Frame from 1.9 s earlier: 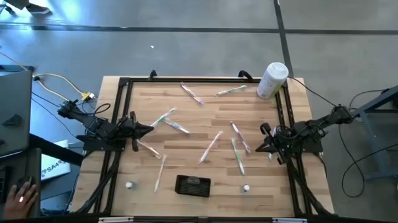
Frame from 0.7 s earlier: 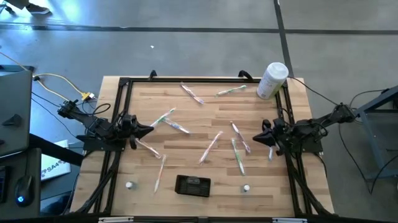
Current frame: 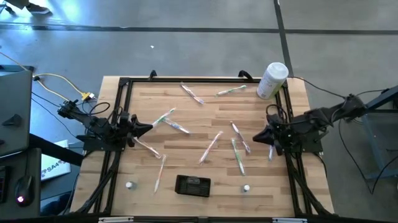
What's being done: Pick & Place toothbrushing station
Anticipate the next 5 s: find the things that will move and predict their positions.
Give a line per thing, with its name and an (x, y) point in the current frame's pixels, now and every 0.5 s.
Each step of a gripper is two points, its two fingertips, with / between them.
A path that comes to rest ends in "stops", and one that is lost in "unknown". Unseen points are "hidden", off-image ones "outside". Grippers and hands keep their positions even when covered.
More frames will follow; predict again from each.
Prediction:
robot's left gripper: (153, 127)/(153, 127) (153, 124)/(152, 128) (154, 130)/(153, 134) (154, 138)/(152, 142) (153, 141)/(152, 146) stops
robot's right gripper: (252, 140)/(252, 139) (257, 159)/(257, 152) (256, 183)/(261, 181) (241, 177)/(248, 177) (243, 182)/(251, 183) (243, 184)/(251, 186) (240, 187)/(248, 188) (241, 189)/(249, 190) (241, 190)/(249, 191) (243, 190)/(246, 190) (237, 193)/(240, 193)

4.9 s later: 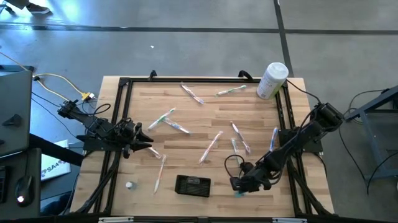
teal toothpaste tube with white cap: (242, 191) (243, 189) (244, 189) (237, 176) (230, 162) (231, 155) (229, 152) (226, 154) (221, 152) stops
robot's left gripper: (153, 141)/(152, 146) (153, 142)/(152, 146) (153, 144)/(151, 148) (150, 140)/(146, 145) (162, 148)/(160, 154) (185, 156)/(183, 163) (208, 146)/(208, 153) (210, 143)/(212, 154) (214, 144)/(216, 158) (215, 144)/(217, 159) (216, 148)/(217, 155)
robot's right gripper: (239, 194)/(242, 194) (240, 188)/(243, 188) (242, 191)/(245, 191) (237, 173)/(240, 171) (228, 163)/(230, 160) (234, 157)/(235, 153) (231, 155)/(231, 151) (228, 156)/(228, 151) (222, 154)/(221, 149) stops

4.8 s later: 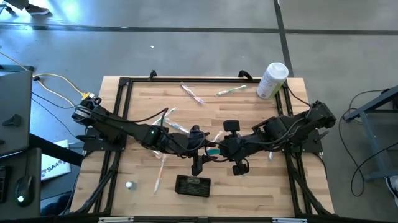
teal toothpaste tube with white cap: (218, 151) (218, 150) (217, 151) (216, 146) (214, 136) (210, 128) stops
robot's left gripper: (216, 146)/(217, 157) (217, 151)/(217, 154) (216, 150)/(217, 153) (215, 147)/(215, 150) (212, 134)/(213, 138) (209, 127)/(210, 131) (209, 123)/(209, 127) (209, 124)/(210, 128) stops
robot's right gripper: (220, 153)/(219, 149) (220, 154)/(218, 148) (224, 149)/(223, 141) (253, 133)/(253, 126) (267, 119)/(268, 114) (248, 121)/(248, 114) (221, 125)/(222, 107) (216, 131)/(214, 115) (206, 136)/(204, 121) (206, 135)/(204, 123) (205, 132)/(204, 127)

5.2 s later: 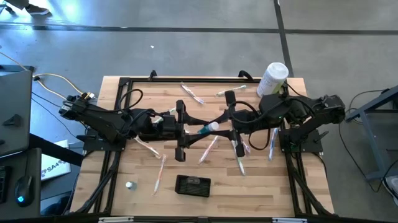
teal toothpaste tube with white cap: (209, 128) (217, 123) (217, 123) (216, 125) (213, 125) (212, 124) (212, 123) (212, 123) (202, 126) (186, 148) (188, 153)
robot's left gripper: (209, 122)/(210, 134) (207, 116)/(209, 131) (212, 114)/(214, 127) (216, 116)/(218, 130) (217, 117)/(218, 131) (217, 114)/(219, 128) (217, 118)/(218, 124) (216, 118)/(217, 124) (205, 122)/(206, 127) (188, 143)/(191, 148) (180, 166)/(183, 170)
robot's right gripper: (206, 132)/(205, 127) (215, 125)/(215, 120) (215, 126)/(215, 121) (213, 128)/(213, 124) (210, 128)/(210, 124) (210, 128)/(209, 124) (209, 128)/(208, 124) (209, 128)/(209, 119) (228, 122)/(230, 107) (241, 121)/(244, 108) (244, 121)/(248, 109)

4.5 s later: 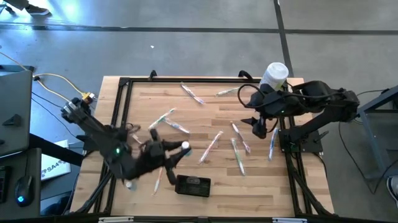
teal toothpaste tube with white cap: (186, 148) (188, 153) (190, 158) (192, 163) (196, 158) (200, 155) (201, 153) (204, 153) (210, 158) (214, 161) (214, 157)
robot's left gripper: (188, 143)/(191, 148) (180, 166)/(183, 170) (177, 168)/(180, 172) (192, 154)/(195, 160) (199, 148)/(200, 154) (199, 146)/(200, 153) (200, 145)/(201, 152) (202, 144)/(203, 151) (204, 142)/(210, 158) (198, 157)/(201, 173) (202, 147)/(205, 162)
robot's right gripper: (241, 121)/(244, 108) (244, 121)/(248, 109) (233, 131)/(236, 119) (222, 156)/(222, 140) (213, 156)/(213, 139) (209, 169)/(207, 151) (207, 165)/(204, 149) (206, 160)/(205, 156) (212, 163)/(210, 158) (219, 164)/(218, 160) (217, 159)/(216, 155)

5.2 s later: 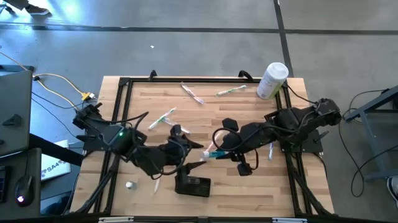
teal toothpaste tube with white cap: (214, 154) (212, 151) (213, 152) (212, 151) (212, 150) (196, 160) hidden hidden hidden hidden hidden
robot's left gripper: (204, 145)/(207, 160) (207, 142)/(210, 157) (209, 142)/(212, 157) (210, 147)/(211, 153) (209, 147)/(210, 153) (195, 156)/(196, 161) (190, 175)/(193, 179) (196, 183)/(200, 185) (188, 183)/(192, 184) stops
robot's right gripper: (217, 158)/(216, 154) (216, 155)/(215, 152) (216, 155)/(215, 152) (216, 155)/(215, 152) (217, 153)/(215, 138) (233, 138)/(234, 120) (235, 122)/(239, 105) (251, 132)/(250, 115) (261, 131)/(259, 114) stops

